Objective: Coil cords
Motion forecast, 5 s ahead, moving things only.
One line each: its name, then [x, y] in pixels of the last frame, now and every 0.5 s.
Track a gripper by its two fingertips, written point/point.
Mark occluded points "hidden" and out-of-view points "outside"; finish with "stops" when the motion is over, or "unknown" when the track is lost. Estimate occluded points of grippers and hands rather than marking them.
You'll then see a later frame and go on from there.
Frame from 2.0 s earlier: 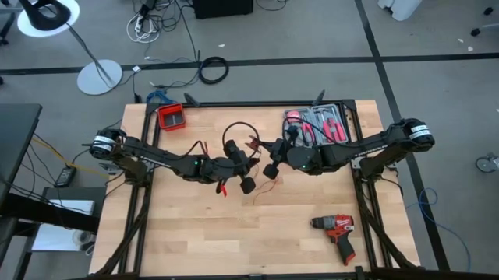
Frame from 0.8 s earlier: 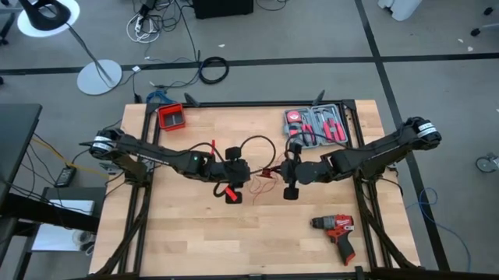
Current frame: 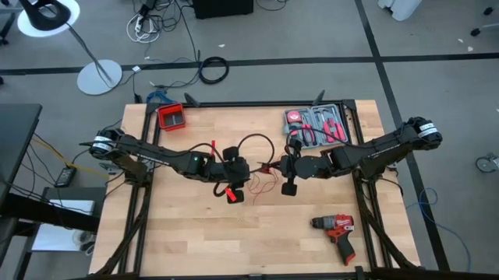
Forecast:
spool of red wire: [264, 168] [264, 160] [263, 159] [262, 159] [263, 159] [262, 158] [261, 155] [260, 154] [261, 158] [264, 164] [267, 168]
robot's left gripper: [249, 172]/[250, 178] [249, 175]/[251, 180] [250, 175]/[252, 181] [252, 175]/[254, 181] [252, 177]/[254, 183] [254, 178]/[254, 178] [258, 173]/[258, 173] [259, 172]/[259, 172] [266, 170]/[266, 170] [259, 167]/[259, 167] [254, 167]/[254, 167]
robot's right gripper: [271, 165]/[271, 165] [271, 158]/[271, 158] [270, 157]/[270, 157] [270, 157]/[270, 157] [270, 157]/[270, 157] [270, 156]/[270, 156] [268, 156]/[268, 156] [267, 153]/[267, 153] [265, 154]/[265, 154] [270, 159]/[270, 159] [272, 165]/[272, 165]

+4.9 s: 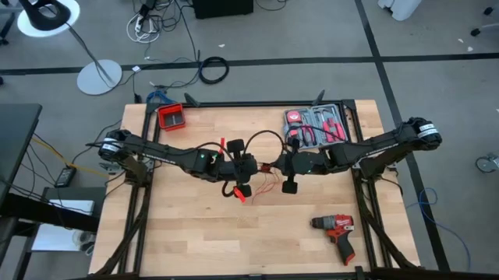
spool of red wire: [265, 167] [274, 173] [273, 173] [270, 163] [268, 153] [265, 146] [263, 146] stops
robot's left gripper: [254, 166]/[254, 166] [262, 180]/[262, 181] [261, 181]/[261, 181] [257, 177]/[258, 184] [258, 179]/[260, 184] [262, 180]/[264, 185] [264, 177]/[266, 183] [266, 173]/[268, 179] [266, 173]/[268, 176] [267, 178]/[267, 178] [273, 173]/[273, 173]
robot's right gripper: [272, 165]/[272, 165] [279, 168]/[279, 168] [279, 170]/[279, 170] [278, 166]/[278, 166] [276, 150]/[276, 149] [273, 143]/[273, 143] [272, 143]/[272, 143] stops

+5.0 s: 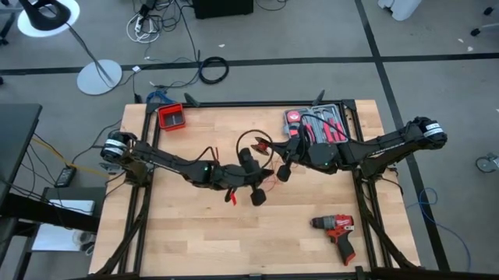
spool of red wire: [261, 146] [263, 148] [264, 151] [263, 156] [262, 154] [266, 152] [271, 154] [270, 160] [268, 165] [265, 165] [265, 163]
robot's left gripper: [273, 173]/[273, 173] [273, 168]/[273, 168] [260, 156]/[260, 156] [245, 157]/[245, 157] [254, 163]/[254, 163] [253, 163]/[256, 170] [256, 167]/[258, 175] [259, 172]/[260, 179] [258, 169]/[260, 177] [261, 165]/[263, 172] [260, 166]/[261, 167]
robot's right gripper: [269, 145]/[269, 144] [270, 146]/[270, 146] [272, 149]/[272, 149] [270, 154]/[270, 154] [269, 153]/[269, 153] [271, 151]/[271, 151] [281, 152]/[281, 152] [275, 155]/[275, 155] [274, 162]/[274, 162] [271, 162]/[271, 162] [270, 166]/[270, 163]

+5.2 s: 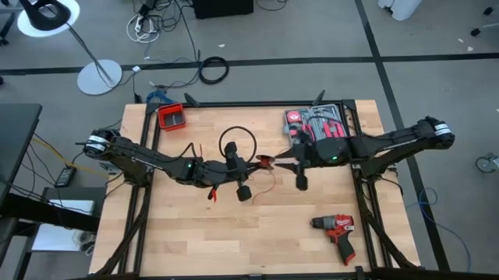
spool of red wire: [265, 162] [268, 168] [270, 157] [271, 153] [271, 154] [268, 158] [264, 162] [260, 166] [264, 175] [267, 183] [270, 188]
robot's left gripper: [261, 165]/[261, 165] [263, 171]/[263, 171] [265, 158]/[265, 159] [266, 156]/[266, 157] [265, 154]/[266, 155] [262, 163]/[262, 163] [254, 163]/[254, 163] [255, 169]/[255, 169] [261, 182]/[261, 182] [263, 189]/[263, 190] [266, 188]/[266, 188]
robot's right gripper: [275, 165]/[275, 159] [284, 172]/[284, 166] [268, 176]/[268, 170] [261, 175]/[261, 169] [261, 170]/[261, 170] [275, 176]/[275, 176] [287, 176]/[287, 176] [279, 163]/[279, 163] [263, 164]/[263, 164] [263, 176]/[263, 176] [263, 178]/[263, 177]

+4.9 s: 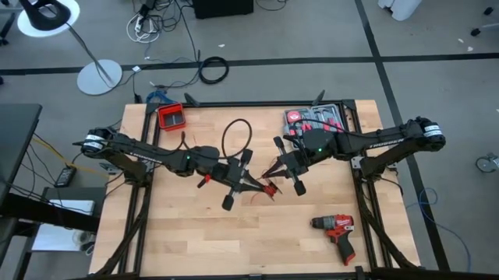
spool of red wire: [270, 190] [271, 183] [271, 184] [271, 184] [271, 184] [271, 184] [271, 184] [270, 182] [267, 176] [268, 182] [271, 190]
robot's left gripper: [265, 189]/[265, 189] [266, 182]/[266, 182] [266, 182]/[266, 183] [266, 182]/[266, 183] [266, 183]/[266, 184] [266, 184]/[266, 184] [266, 183]/[266, 184] [266, 180]/[266, 180] [262, 178]/[262, 178] [263, 187]/[263, 187] [267, 195]/[267, 196]
robot's right gripper: [263, 177]/[263, 177] [268, 184]/[267, 183] [267, 186]/[267, 185] [270, 186]/[270, 185] [271, 188]/[270, 185] [274, 187]/[273, 183] [274, 183]/[274, 183] [282, 199]/[282, 199] [289, 189]/[289, 189] [282, 178]/[282, 178] [265, 173]/[265, 173]

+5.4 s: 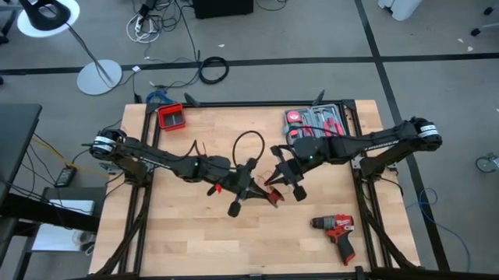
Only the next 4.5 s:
robot's right gripper: [265, 185]/[265, 185] [269, 189]/[267, 187] [271, 187]/[270, 185] [270, 185]/[270, 183] [271, 184]/[271, 182] [273, 185]/[272, 182] [272, 180]/[272, 177] stops

